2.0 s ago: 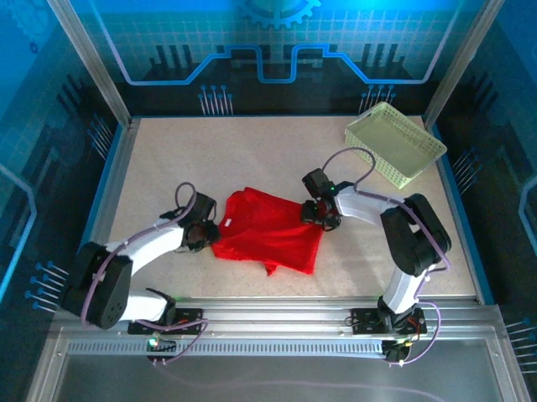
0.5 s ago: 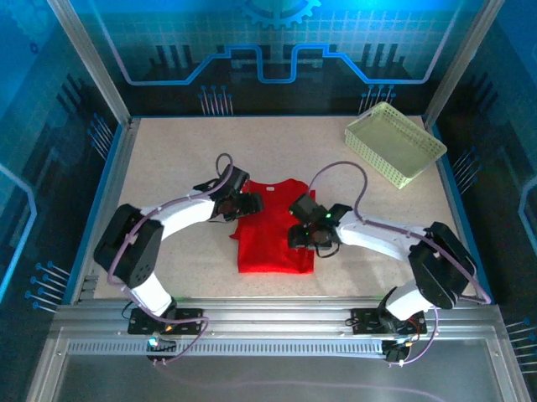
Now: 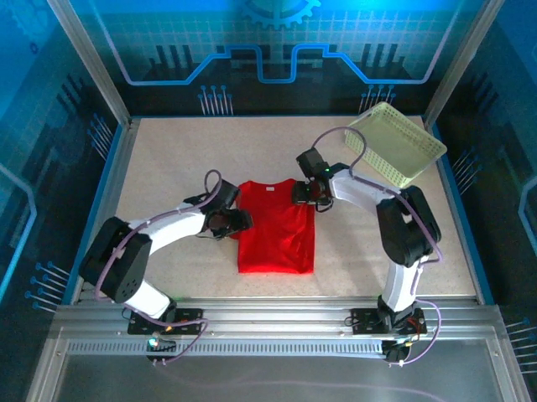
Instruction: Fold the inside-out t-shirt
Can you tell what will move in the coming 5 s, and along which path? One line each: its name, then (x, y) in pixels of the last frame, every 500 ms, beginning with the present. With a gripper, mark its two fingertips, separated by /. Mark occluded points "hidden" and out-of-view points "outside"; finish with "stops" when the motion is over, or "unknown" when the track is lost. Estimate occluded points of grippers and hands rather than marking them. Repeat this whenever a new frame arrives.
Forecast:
red t-shirt: (275, 227) (275, 227) (282, 224) (289, 226) (289, 226) (287, 227) (284, 228) (284, 228) (286, 222) stops
robot's left gripper: (230, 231)/(247, 225) (244, 230)/(249, 228) (254, 224)/(256, 223) (255, 235)/(265, 230) (246, 204)/(262, 197) (251, 202)/(261, 198) (252, 202)/(256, 200) (255, 200)/(255, 200) (252, 183)/(252, 183) (261, 193)/(261, 193) (275, 178)/(275, 177)
robot's right gripper: (297, 198)/(314, 199) (299, 197)/(302, 197) (311, 182)/(311, 182) (318, 201)/(328, 201) (314, 194)/(330, 196) (311, 198)/(325, 199) (306, 200)/(311, 201) (308, 195)/(309, 195) (307, 189)/(308, 189) (310, 195)/(311, 195) (312, 194)/(313, 194)

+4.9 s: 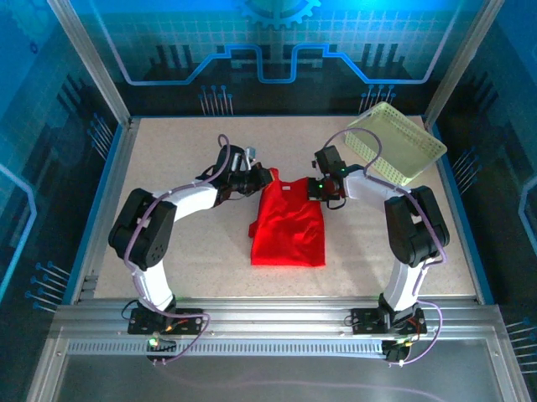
red t-shirt: (289, 223) (289, 224) (289, 223) (291, 220) (291, 220) (299, 212) (300, 214) (297, 222) (293, 232) (290, 240) (289, 240)
robot's left gripper: (272, 179)/(272, 178) (281, 184)/(281, 184) (276, 181)/(277, 181) (265, 179)/(265, 179) (262, 183)/(263, 183) (273, 169)/(273, 169) (267, 184)/(276, 179) (277, 189)/(290, 185) (280, 190)/(286, 188) (245, 221)/(256, 217) (243, 215)/(258, 208)
robot's right gripper: (311, 194)/(312, 194) (314, 194)/(315, 194) (315, 194)/(316, 194) (317, 187)/(333, 188) (322, 190)/(325, 191) (329, 170)/(329, 170) (329, 189)/(343, 191) (324, 190)/(338, 193) (312, 193)/(316, 194) (298, 201)/(302, 201) (293, 195)/(309, 194)

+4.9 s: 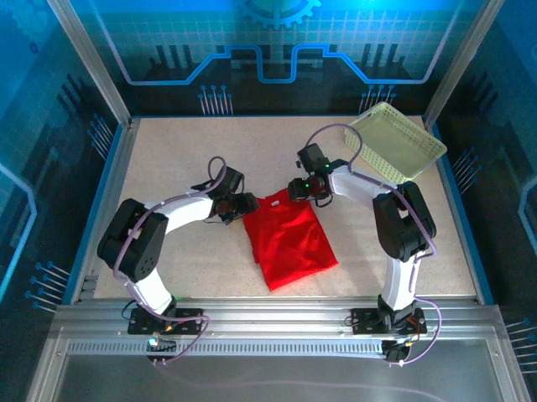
red t-shirt: (289, 240) (289, 240) (290, 239) (291, 238) (283, 217) (271, 187) (274, 211) (279, 228) stops
robot's left gripper: (238, 216)/(254, 208) (246, 215)/(258, 209) (253, 211)/(262, 207) (262, 208)/(265, 206) (268, 186)/(269, 185) (253, 137)/(254, 137) (260, 215)/(261, 214) (255, 214)/(256, 214) (239, 221)/(249, 216) (244, 217)/(259, 211) (243, 240)/(257, 233)
robot's right gripper: (294, 195)/(309, 194) (294, 204)/(309, 203) (295, 204)/(309, 203) (297, 204)/(307, 203) (297, 193)/(298, 193) (294, 152)/(296, 152) (295, 211)/(296, 211) (302, 213)/(303, 213) (297, 207)/(316, 205) (290, 198)/(306, 195) (302, 218)/(318, 219)

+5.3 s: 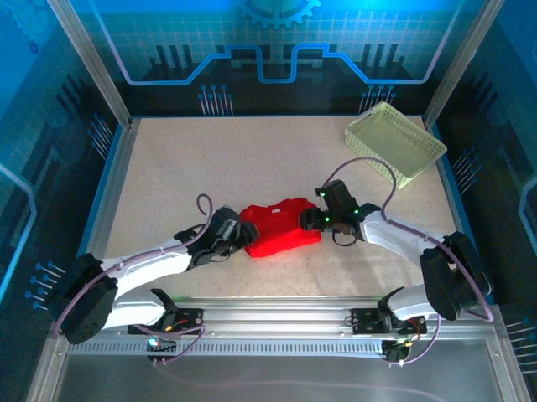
red t-shirt: (279, 227) (266, 224) (232, 211) (223, 207) (207, 187) (183, 161) (173, 153) stops
robot's left gripper: (238, 241)/(254, 233) (238, 243)/(245, 238) (163, 202)/(177, 187) (225, 228)/(244, 218) (196, 204)/(213, 196) (173, 182)/(189, 174) (159, 183)/(179, 171) (185, 154)/(200, 148) (205, 152)/(216, 147) (190, 158)/(214, 146) (174, 188)/(202, 186)
robot's right gripper: (303, 220)/(320, 220) (280, 233)/(295, 232) (242, 202)/(263, 203) (290, 209)/(314, 208) (299, 218)/(323, 217) (307, 212)/(332, 212) (318, 211)/(344, 212) (324, 214)/(349, 216) (325, 221)/(350, 222) (338, 210)/(365, 212) (351, 192)/(379, 191)

